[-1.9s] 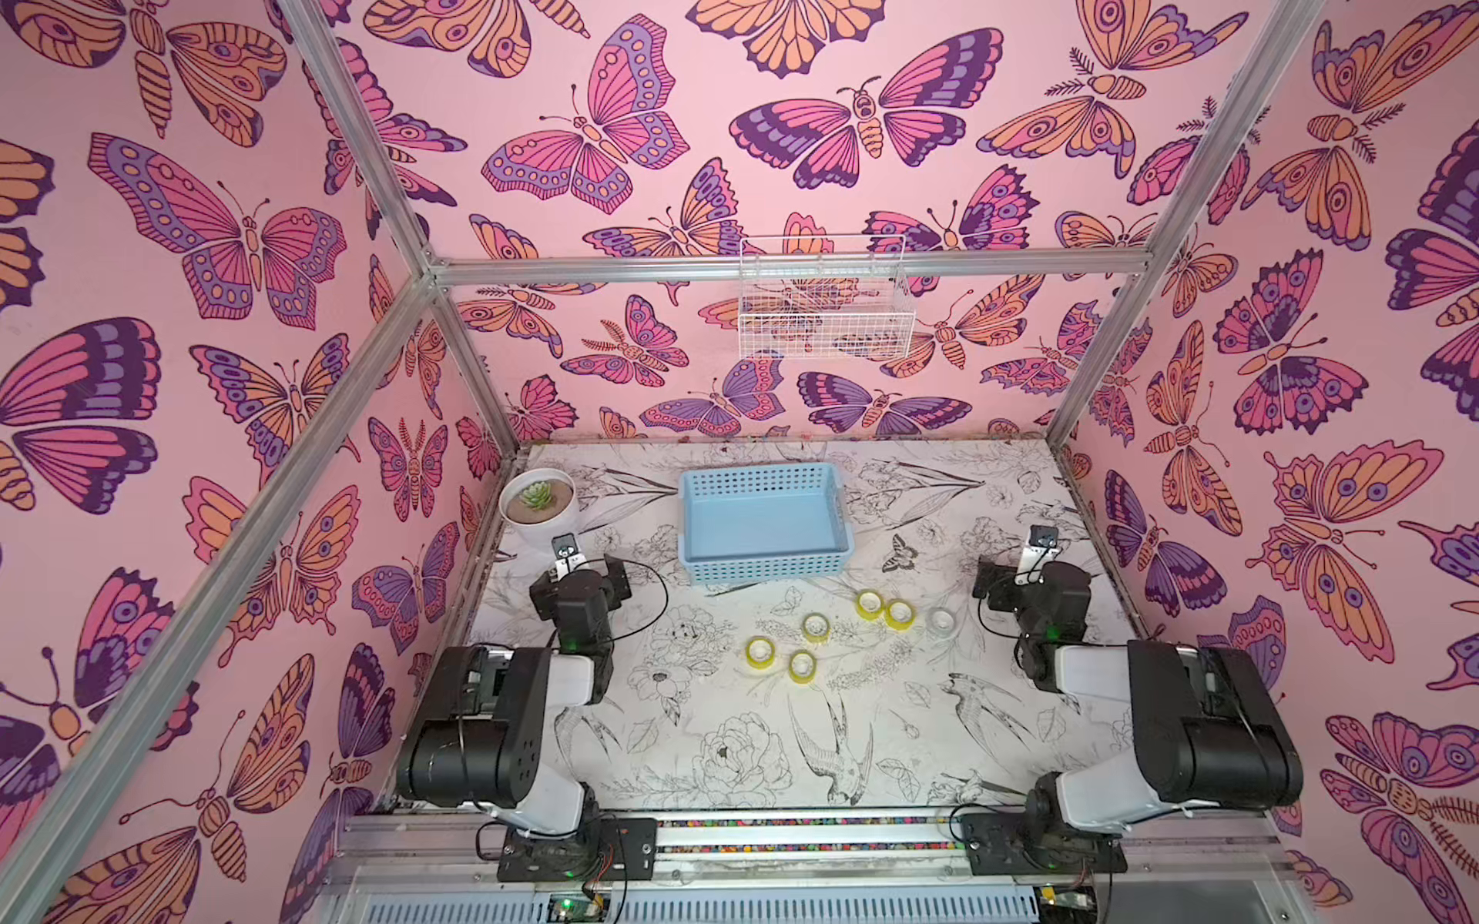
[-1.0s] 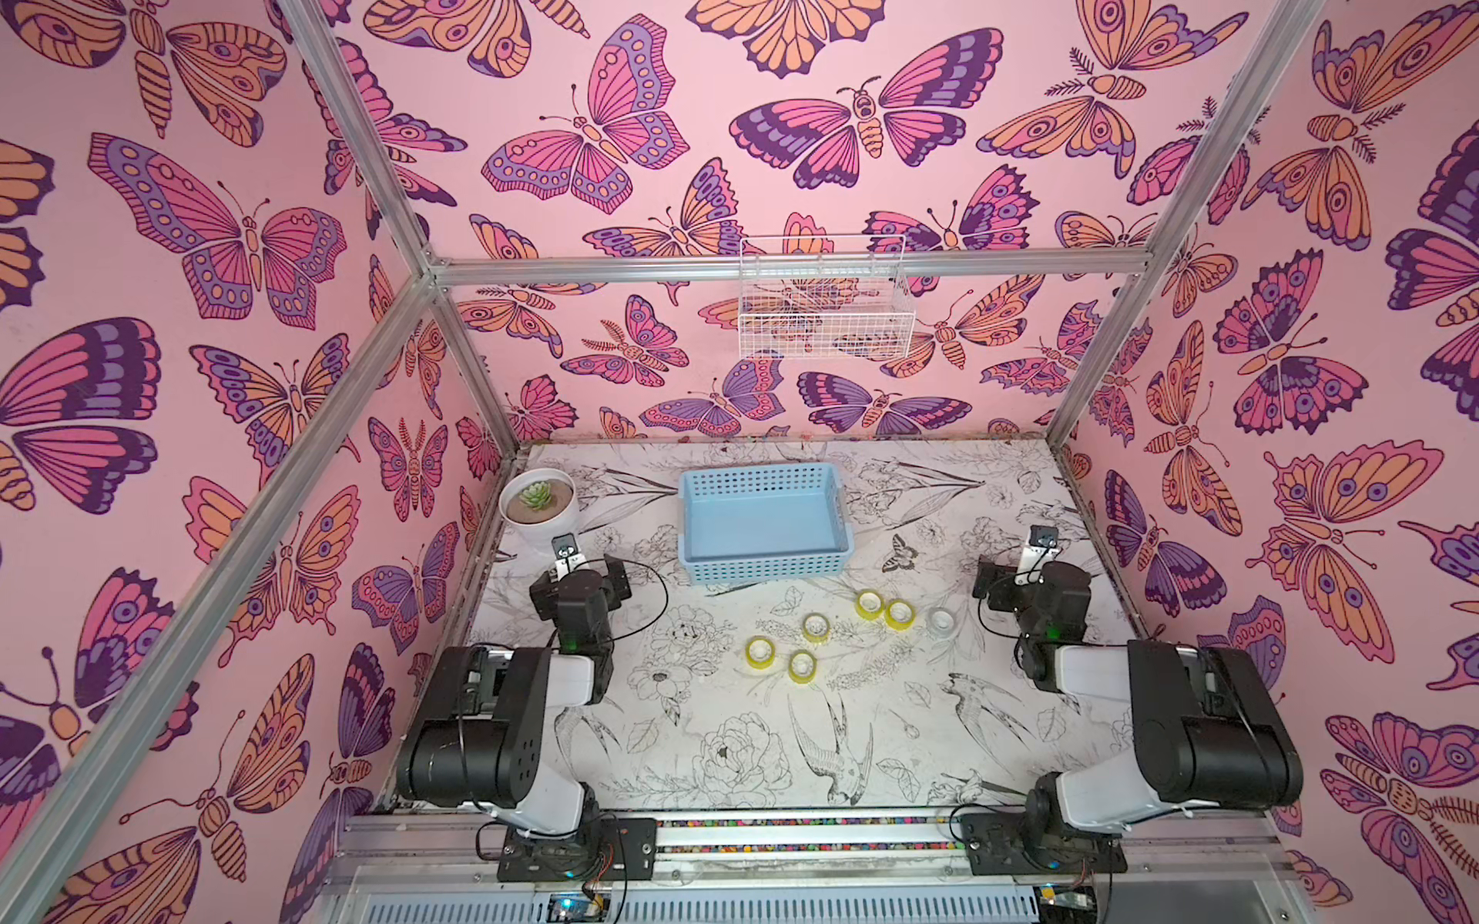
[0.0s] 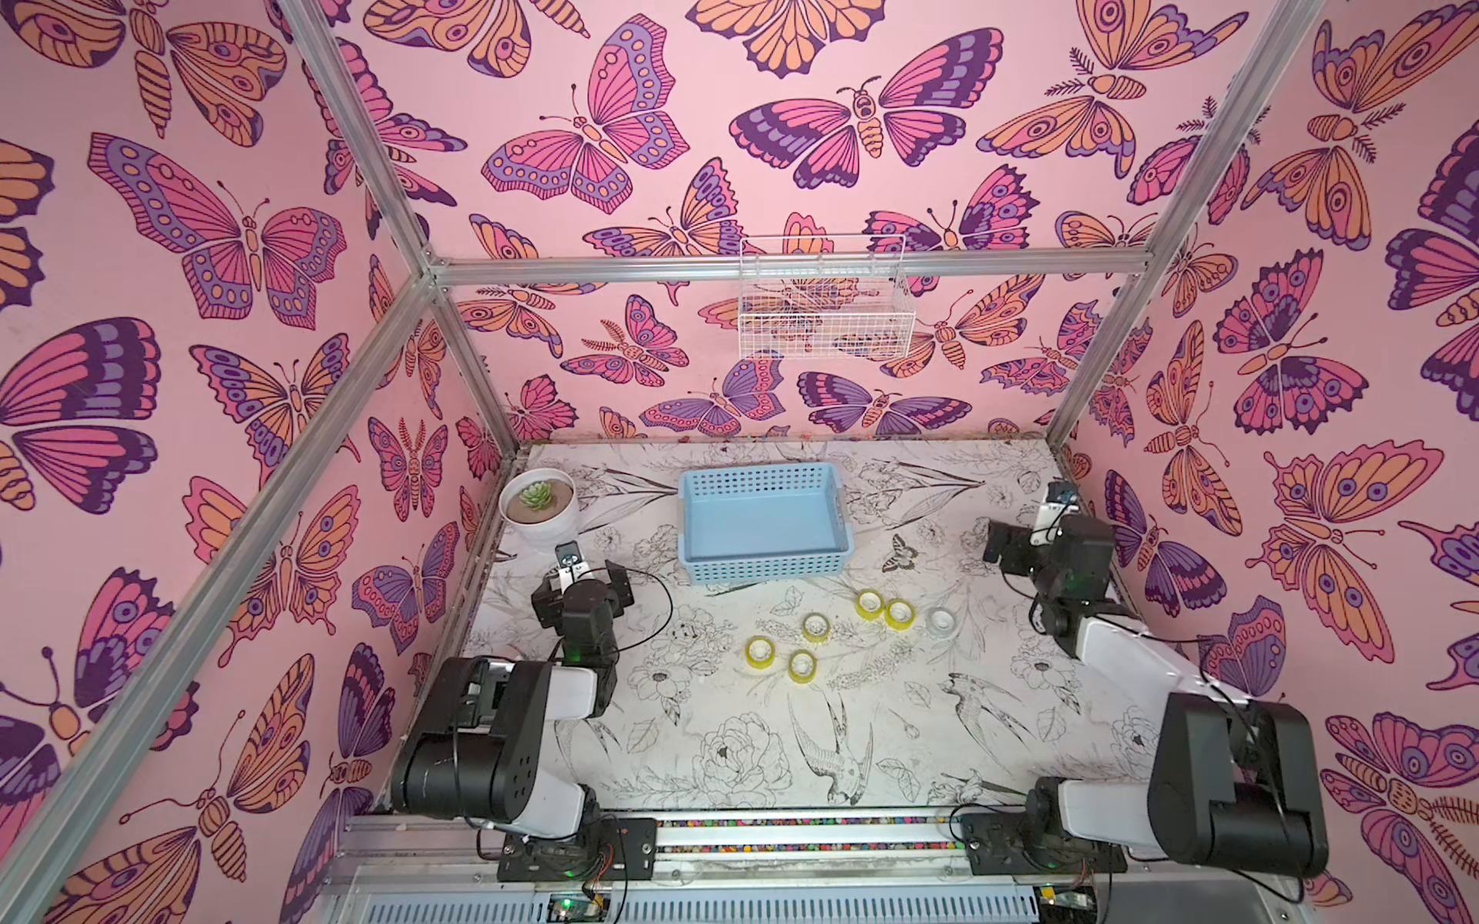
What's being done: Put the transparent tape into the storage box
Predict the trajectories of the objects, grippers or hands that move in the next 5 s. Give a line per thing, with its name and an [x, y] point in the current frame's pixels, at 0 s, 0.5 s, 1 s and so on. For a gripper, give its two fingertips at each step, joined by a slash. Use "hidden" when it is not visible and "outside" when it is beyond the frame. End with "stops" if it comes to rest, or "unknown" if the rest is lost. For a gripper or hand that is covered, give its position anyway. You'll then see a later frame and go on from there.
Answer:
robot's left gripper: [549, 581]/[606, 564] [551, 556]/[611, 542] [557, 513]/[624, 501] [622, 531]/[686, 523] [630, 532]/[694, 525] [630, 531]/[694, 523] [630, 530]/[694, 522] [636, 520]/[698, 513] [634, 531]/[688, 515] [655, 546]/[679, 538] [672, 553]/[687, 547]
robot's right gripper: [990, 526]/[1048, 534] [979, 564]/[1027, 593] [969, 589]/[1024, 616] [951, 616]/[998, 629] [940, 612]/[969, 619] [938, 618]/[961, 623] [949, 626]/[950, 627] [936, 579]/[942, 580] [876, 506]/[882, 506] [814, 482]/[820, 481] [798, 511]/[803, 509]

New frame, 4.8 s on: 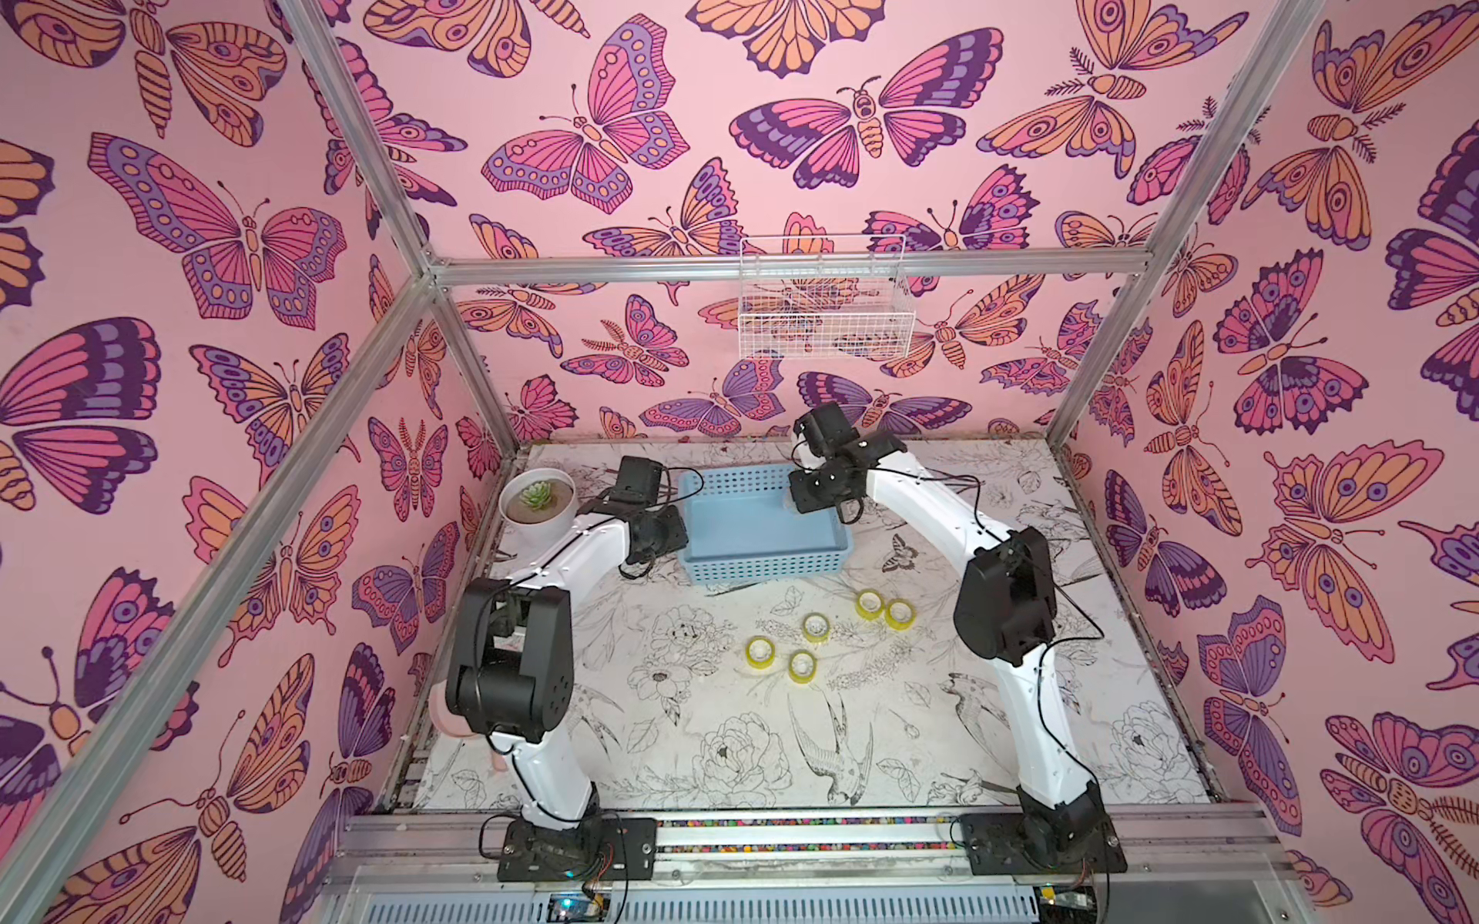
robot's left gripper: [664, 545]/[682, 538] [675, 572]/[688, 567] [678, 597]/[688, 594] [659, 589]/[697, 578] [668, 583]/[705, 573] [674, 583]/[706, 574] [673, 577]/[705, 568] [671, 577]/[704, 567] [670, 577]/[705, 567] [656, 573]/[697, 562] [667, 581]/[711, 572]
robot's right gripper: [800, 499]/[805, 498] [799, 520]/[805, 519] [796, 526]/[801, 524] [815, 565]/[820, 563] [814, 556]/[819, 554] [816, 541]/[821, 539] [827, 537]/[832, 535] [819, 529]/[823, 527] [810, 526]/[829, 518] [831, 497]/[855, 490] [908, 593]/[929, 592]

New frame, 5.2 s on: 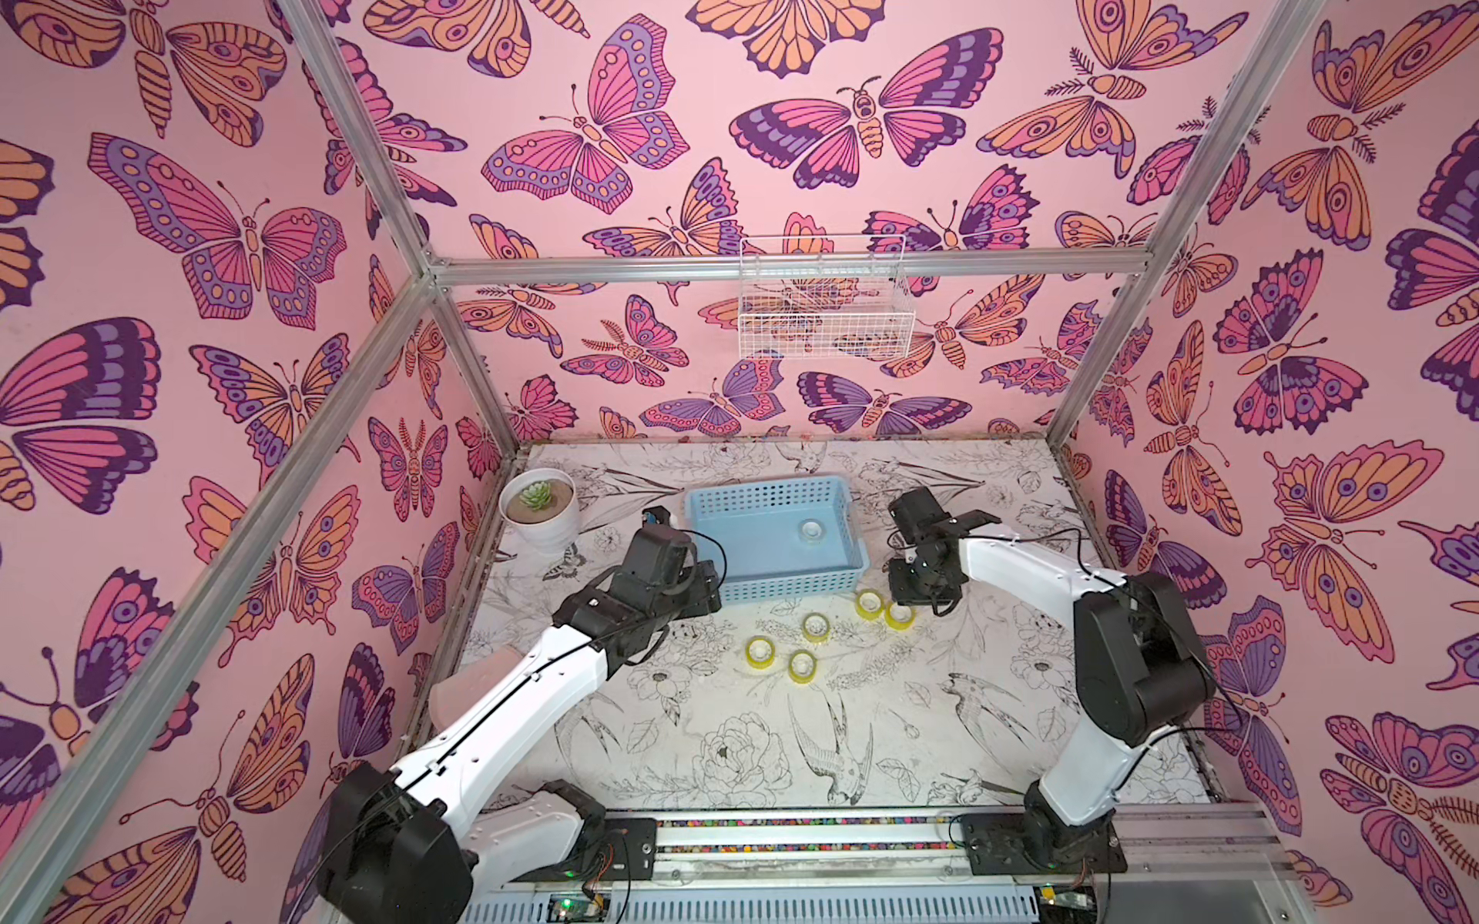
yellowish tape roll: [899, 614] [899, 614] [899, 614] [905, 539] [826, 520] [779, 527] stops
robot's left gripper: [672, 585]/[716, 578] [675, 588]/[719, 581] [677, 586]/[721, 580] [674, 577]/[719, 572] [671, 576]/[717, 570] [662, 578]/[708, 571] [658, 580]/[704, 572] [655, 584]/[704, 576] [683, 619]/[729, 616] [712, 649]/[754, 649] [726, 650]/[761, 652]
robot's right gripper: [900, 598]/[920, 598] [897, 607]/[915, 608] [910, 616]/[911, 616] [920, 556]/[925, 556] [817, 487]/[823, 486] [784, 520]/[788, 519] [784, 529]/[789, 528] [779, 523]/[793, 519] [803, 486]/[820, 481] [845, 513]/[861, 508] [856, 510]/[872, 506]

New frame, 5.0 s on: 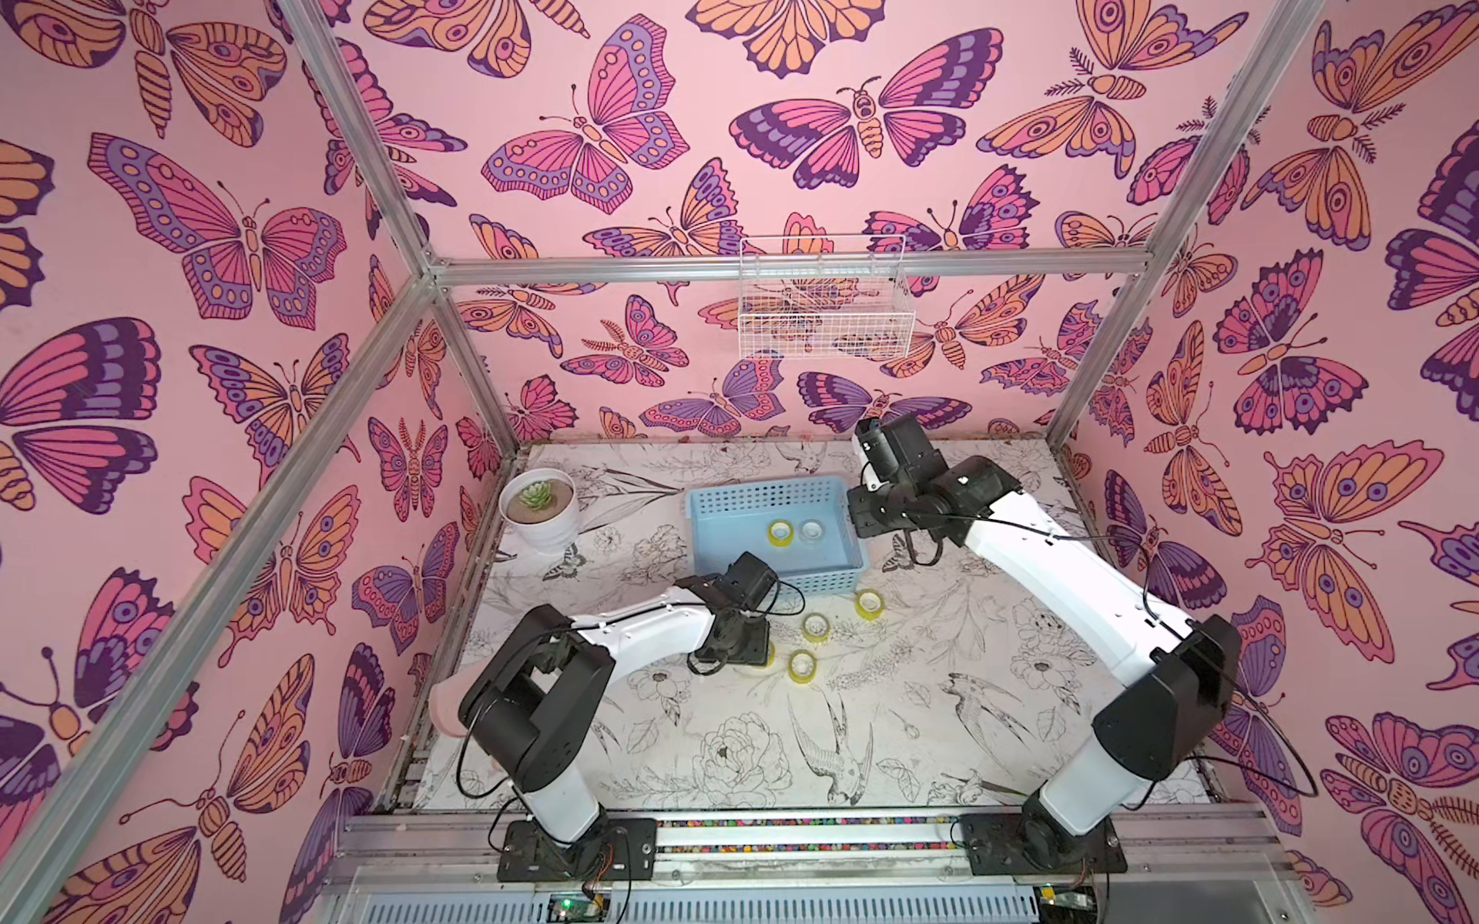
yellowish tape roll: [760, 654] [760, 654] [760, 665] [763, 604] hidden [742, 529] stops
robot's left gripper: [726, 650]/[761, 652] [737, 647]/[758, 647] [743, 664]/[752, 665] [741, 626]/[749, 626] [727, 539]/[735, 539] [721, 535]/[728, 535] [733, 537]/[739, 537] [728, 537]/[746, 536] [722, 526]/[748, 525] [690, 523]/[729, 518] [684, 538]/[725, 531]
robot's right gripper: [856, 510]/[872, 506] [859, 509]/[873, 506] [859, 508]/[873, 505] [861, 507]/[874, 503] [863, 509]/[876, 506] [867, 508]/[880, 506] [868, 516]/[881, 514] [866, 519]/[879, 517] [880, 519]/[893, 518] [887, 591]/[901, 592] [871, 595]/[887, 598]

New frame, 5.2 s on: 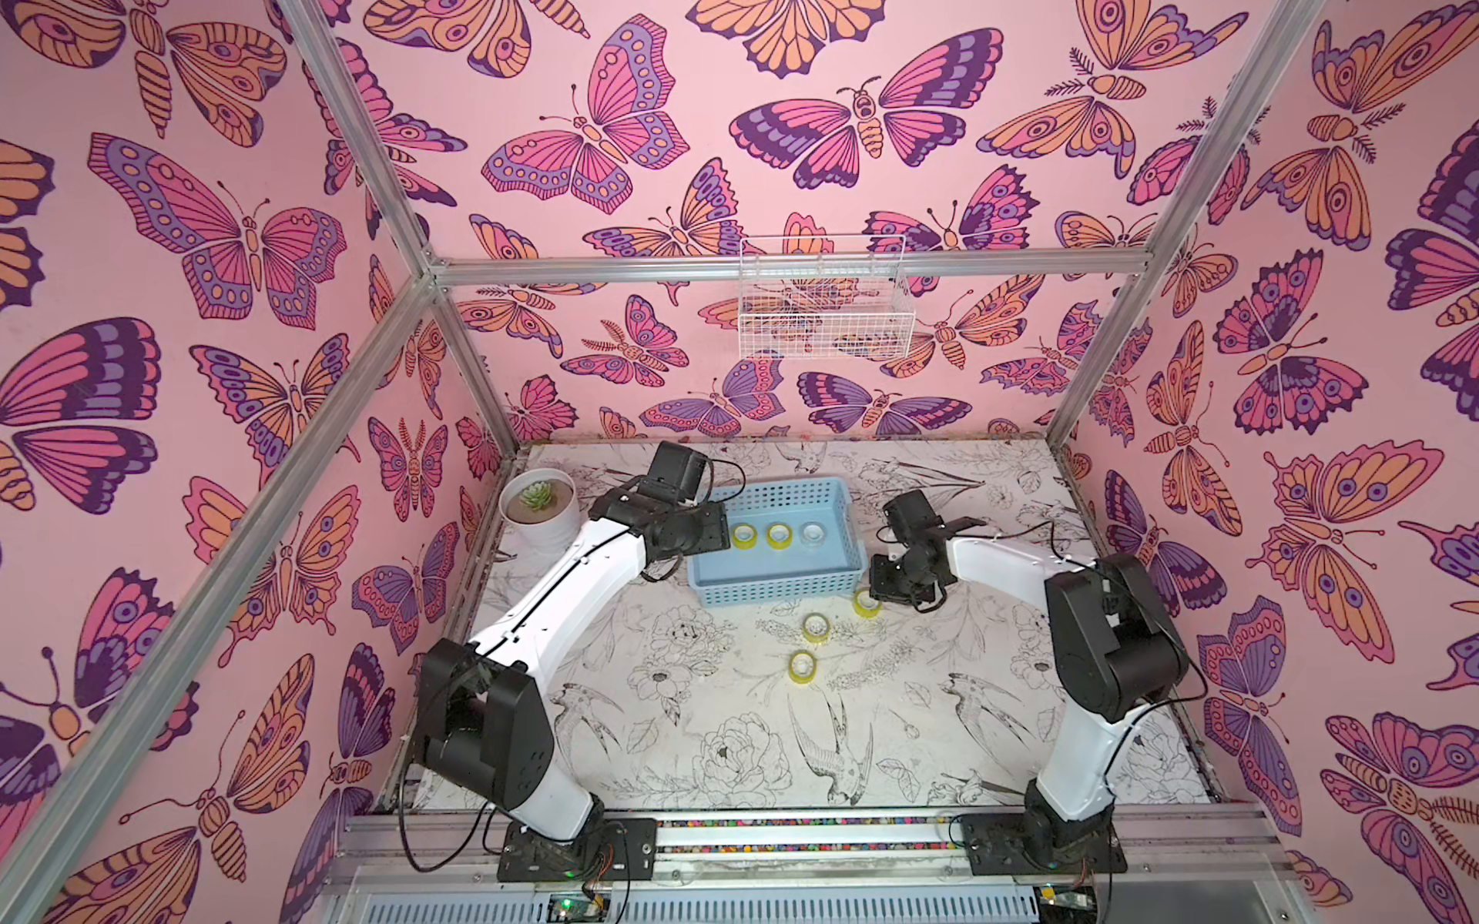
yellowish tape roll: [867, 603] [866, 607] [864, 613] [869, 613] [877, 583] [837, 518] [808, 550] [812, 564] stops
robot's left gripper: [684, 538]/[725, 531] [685, 538]/[725, 530] [686, 536]/[726, 528] [684, 532]/[725, 524] [683, 529]/[724, 521] [677, 528]/[719, 520] [674, 531]/[716, 523] [673, 531]/[714, 522] [670, 533]/[712, 524] [668, 537]/[712, 528] [711, 613]/[754, 618]
robot's right gripper: [870, 595]/[886, 598] [872, 599]/[887, 602] [865, 614]/[880, 616] [876, 615]/[881, 616] [908, 587]/[914, 587] [836, 515]/[842, 515] [816, 552]/[821, 551] [819, 567]/[824, 566] [817, 568]/[831, 564] [808, 533]/[824, 529] [842, 577]/[860, 572]

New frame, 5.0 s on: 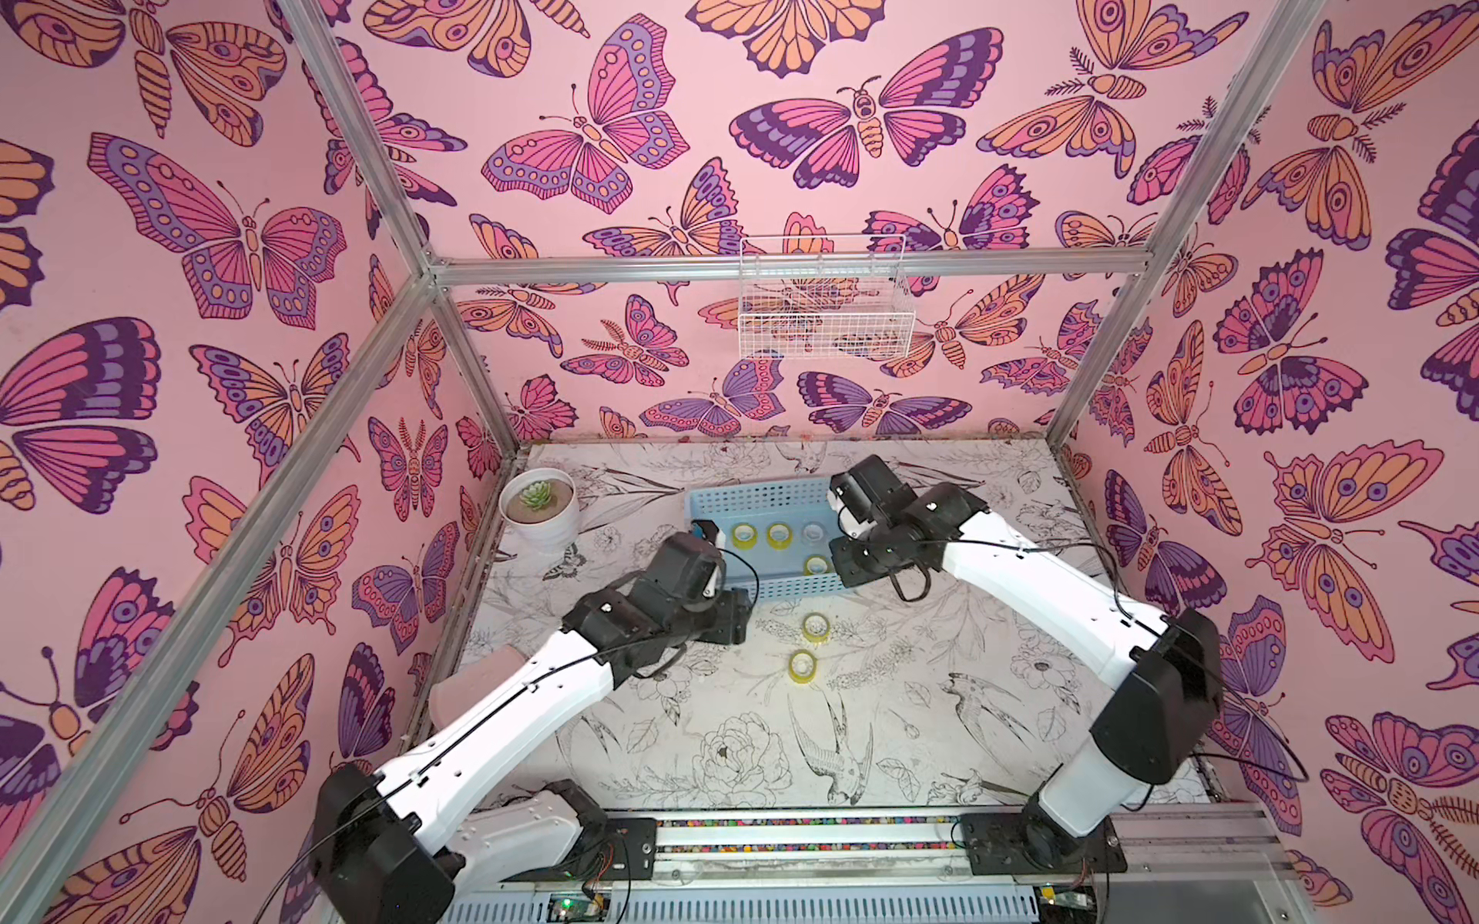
yellowish tape roll: [802, 665] [802, 665] hidden [804, 668] hidden hidden hidden [753, 534] [771, 555] [779, 566] [779, 568]
robot's left gripper: [706, 604]/[749, 608] [757, 656]/[797, 665] [778, 654]/[811, 661] [782, 663]/[802, 666] [777, 672]/[786, 674] [775, 590]/[786, 591] [732, 517]/[742, 516] [741, 532]/[750, 531] [759, 561]/[767, 560] [768, 573]/[776, 573] [770, 575]/[782, 574]
robot's right gripper: [838, 570]/[856, 565] [860, 603]/[877, 599] [871, 601]/[888, 598] [874, 602]/[891, 599] [876, 602]/[893, 599] [867, 601]/[884, 597] [864, 591]/[881, 588] stops

